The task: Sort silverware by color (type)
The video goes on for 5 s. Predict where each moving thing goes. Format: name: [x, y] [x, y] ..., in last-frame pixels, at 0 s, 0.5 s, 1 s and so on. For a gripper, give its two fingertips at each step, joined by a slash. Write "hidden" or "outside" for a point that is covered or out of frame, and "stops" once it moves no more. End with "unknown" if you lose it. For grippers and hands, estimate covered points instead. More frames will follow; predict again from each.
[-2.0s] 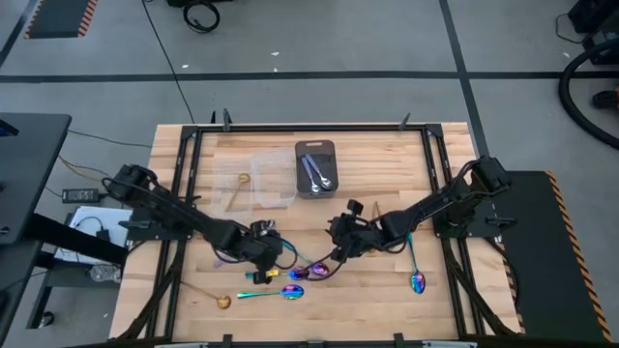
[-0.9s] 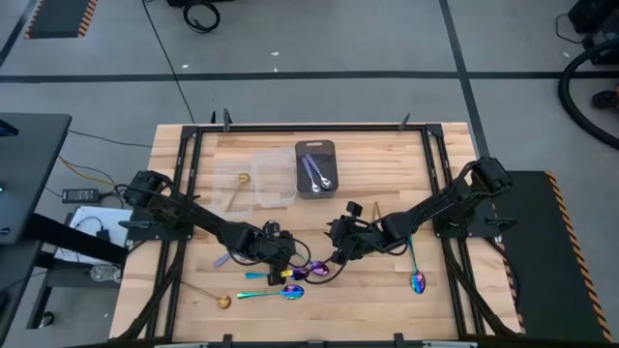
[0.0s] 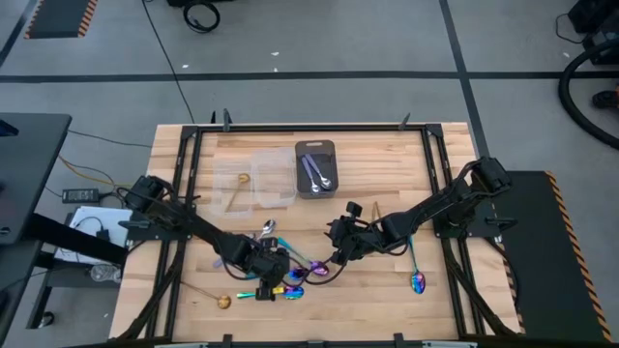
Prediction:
iridescent rainbow spoon: [279, 275] [278, 273] [278, 271] [272, 261] [269, 247] [259, 226] [257, 200] [267, 181] [273, 168] [273, 166] [269, 172]
robot's left gripper: [279, 268]/[278, 280] [277, 269]/[276, 272] [276, 265]/[276, 265] [273, 257]/[273, 258] [269, 246]/[269, 247] [261, 221]/[261, 223] [257, 196]/[258, 197] [273, 178]/[274, 179] [280, 165]/[280, 166] [281, 155]/[282, 155] [275, 173]/[276, 174]
robot's right gripper: [325, 233]/[328, 225] [325, 233]/[327, 225] [325, 234]/[327, 226] [325, 234]/[327, 226] [325, 234]/[327, 226] [325, 233]/[328, 225] [325, 232]/[328, 224] [322, 233]/[325, 225] [321, 241]/[323, 233] [323, 246]/[325, 238] [323, 248]/[326, 240]

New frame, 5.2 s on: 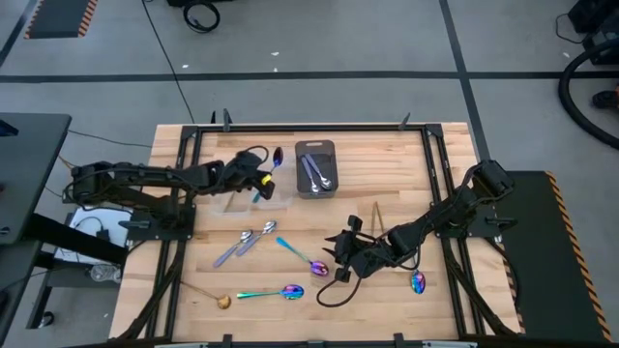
robot's left gripper: [270, 175]/[271, 175] [270, 179]/[271, 180] [270, 182]/[271, 183] [270, 181]/[275, 184] [291, 190]/[293, 196] [299, 227]/[298, 234] [304, 250]/[302, 256] [307, 252]/[305, 258] [312, 250]/[309, 259] [308, 250]/[305, 258] [304, 254]/[303, 255]
robot's right gripper: [323, 248]/[326, 240] [323, 249]/[325, 240] [323, 249]/[325, 240] [323, 249]/[325, 240] [324, 248]/[326, 239] [330, 239]/[333, 231] stops

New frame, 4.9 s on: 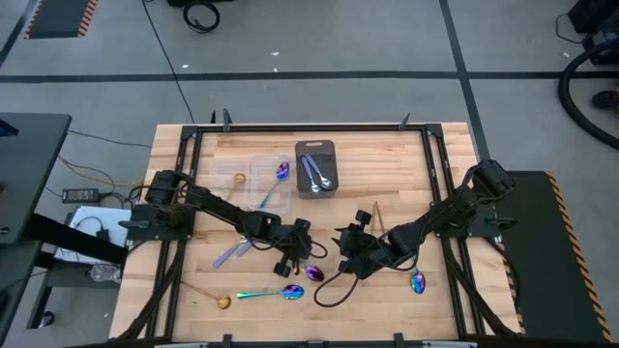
iridescent rainbow spoon: [301, 261] [300, 261] [297, 265] [296, 267] [296, 267] [294, 263] [290, 253] [285, 238] [280, 227] [277, 218] [278, 205]
robot's left gripper: [304, 254]/[303, 255] [304, 253]/[304, 254] [302, 254]/[297, 263] [302, 258]/[297, 268] [297, 265]/[293, 271] [294, 264]/[294, 265] [293, 260]/[293, 261] [285, 241]/[285, 242] [281, 224]/[281, 225] [278, 216]/[278, 217] [279, 204]/[279, 205]

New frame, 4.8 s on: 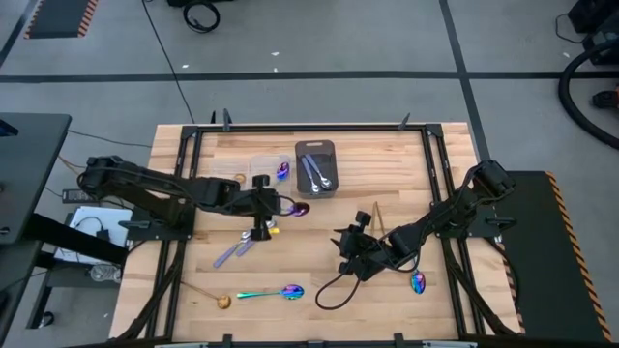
iridescent rainbow spoon: [278, 212] [278, 196] [277, 186] [274, 177] [270, 179] [266, 183] [266, 184] stops
robot's left gripper: [280, 209]/[280, 210] [281, 193]/[281, 194] [286, 184]/[287, 185] [278, 173]/[279, 174] [274, 178]/[275, 178] [268, 181]/[269, 181] [269, 182]/[270, 183] [268, 185]/[273, 188] [279, 184]/[282, 191] [284, 210]/[285, 219] [258, 239]/[260, 247]

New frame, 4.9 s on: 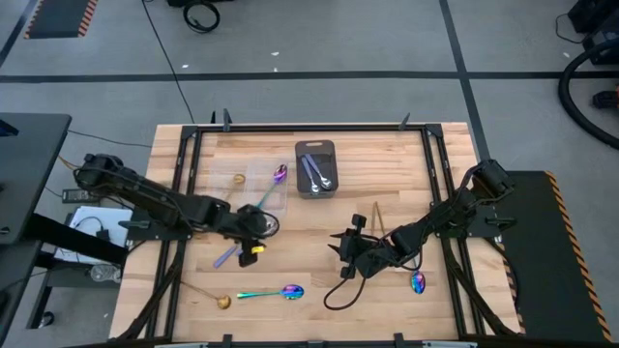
silver spoon with lavender handle: [256, 238] [256, 238] [256, 238] [260, 241] [267, 242] [277, 242] [281, 242] [281, 242] [281, 243] stops
robot's left gripper: [264, 239]/[265, 247] [246, 241]/[250, 248] [246, 244]/[249, 250] [246, 245]/[248, 249] [253, 242]/[254, 245] [263, 241]/[263, 242] [279, 232]/[282, 239] [282, 234]/[285, 241] [281, 240]/[281, 242] [287, 240]/[287, 240] [286, 239]/[288, 246]

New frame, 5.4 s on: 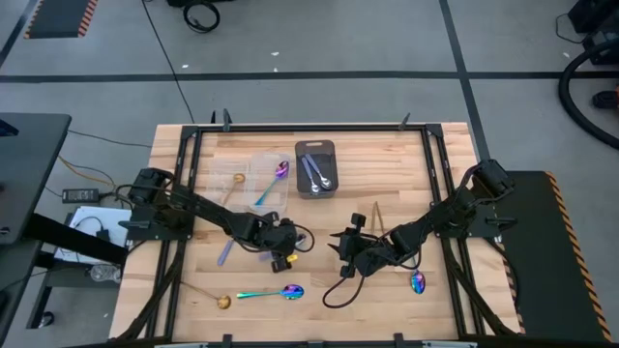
silver spoon with lavender handle: [282, 247] [284, 248] [282, 246] [282, 245] [282, 243] hidden hidden hidden hidden hidden [315, 169]
robot's left gripper: [286, 241]/[288, 249] [283, 248]/[283, 249] [283, 245]/[283, 246] [284, 245]/[284, 245] [284, 243]/[284, 244] [288, 245]/[288, 246] [294, 246]/[293, 246] [295, 244]/[295, 244] [295, 230]/[295, 239] [294, 226]/[294, 238] [293, 233]/[292, 245]
robot's right gripper: [329, 244]/[331, 235] [329, 244]/[331, 235] [329, 244]/[331, 235] [323, 248]/[323, 240] [313, 247]/[313, 239] [305, 247]/[306, 233] [304, 248]/[303, 238] [305, 251]/[305, 250] [308, 246]/[308, 245] [323, 198]/[323, 198] [323, 183]/[323, 182]

